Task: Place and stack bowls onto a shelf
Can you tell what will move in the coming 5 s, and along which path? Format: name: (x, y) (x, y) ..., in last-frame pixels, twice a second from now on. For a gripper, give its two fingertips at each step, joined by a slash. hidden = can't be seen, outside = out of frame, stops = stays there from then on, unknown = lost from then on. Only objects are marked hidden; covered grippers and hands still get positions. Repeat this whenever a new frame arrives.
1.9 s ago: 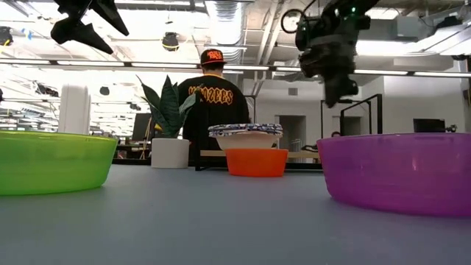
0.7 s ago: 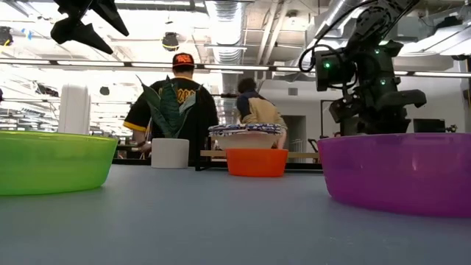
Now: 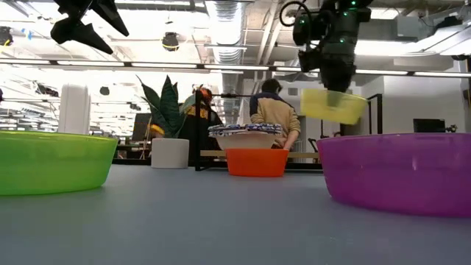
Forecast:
yellow bowl: (333, 106) (322, 125) (317, 138) (318, 142) stops
orange bowl: (257, 162) (257, 162) (257, 162) (257, 162) (257, 162) (257, 162) (257, 162) (257, 162) (263, 161) (287, 96) (302, 75)
robot's right gripper: (332, 110)/(332, 110) (328, 120)/(328, 120) (324, 137)/(324, 137) (324, 142)/(326, 142) (313, 135)/(318, 135) (301, 99)/(307, 101) (304, 88)/(313, 90) (278, 141)/(290, 144) (282, 158)/(284, 158) (297, 111)/(298, 111) (310, 82)/(310, 82)

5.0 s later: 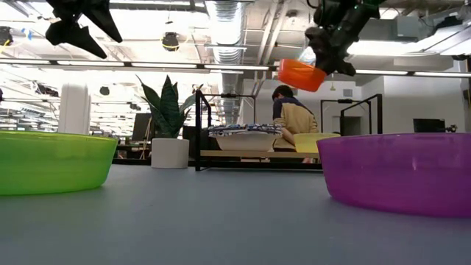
orange bowl: (302, 75) (316, 106) (314, 120) (313, 123) (315, 129) (316, 136) stops
purple bowl: (411, 174) (411, 174) (411, 174) (411, 174) (411, 174) (411, 174) (411, 174) (411, 174) (411, 174) (411, 174) (402, 146)
robot's right gripper: (310, 82)/(310, 82) (317, 107)/(318, 107) (319, 120)/(319, 120) (318, 122)/(318, 122) (321, 126)/(321, 126) (320, 127)/(321, 128) (319, 123)/(322, 124) (310, 67)/(313, 74) (335, 44)/(329, 55) (351, 114)/(344, 122) (378, 180)/(370, 182)

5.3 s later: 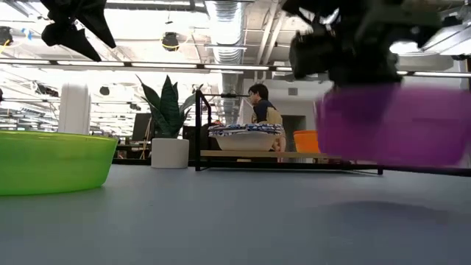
purple bowl: (396, 125) (327, 96) (314, 103) (316, 119) (317, 135) stops
green bowl: (43, 162) (43, 162) (43, 162) (43, 162) (43, 162) (43, 162) (43, 162) (43, 162) (43, 162) (43, 162) (52, 152)
robot's right gripper: (355, 147)/(355, 147) (319, 100)/(319, 100) (308, 108)/(308, 108) (318, 126)/(318, 126) (318, 132)/(319, 132) (298, 96)/(301, 99) (225, 42)/(228, 49) (125, 34)/(134, 45) (114, 118)/(123, 123) (92, 112)/(104, 118) (99, 143)/(110, 146)

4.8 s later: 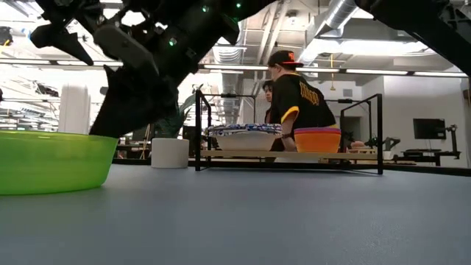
green bowl: (43, 162) (65, 138) (164, 60) (249, 51) (278, 71) (294, 94) (310, 116) (314, 124) (317, 130) (317, 135) (317, 135)
robot's right gripper: (95, 131)/(106, 135) (110, 157)/(116, 159) (165, 85)/(165, 85) (250, 46)/(250, 46) (299, 83)/(299, 83) (308, 100)/(308, 100) (312, 118)/(312, 118) (318, 125)/(318, 125) (318, 125)/(320, 126) (313, 113)/(316, 115) (300, 27)/(300, 33)

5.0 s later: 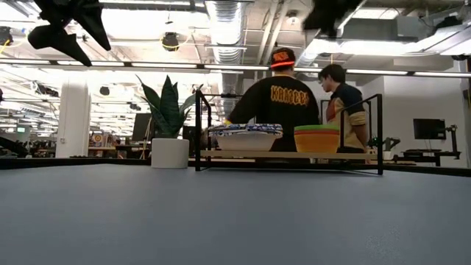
robot's left gripper: (92, 65)/(110, 50) (114, 41)/(125, 25) (98, 42)/(98, 18) (121, 69)/(115, 43) (128, 85)/(120, 59) stops
robot's right gripper: (300, 27)/(300, 33) outside outside (375, 16)/(370, 26) (366, 43)/(362, 52) (363, 74)/(361, 82) (363, 82)/(360, 90) stops

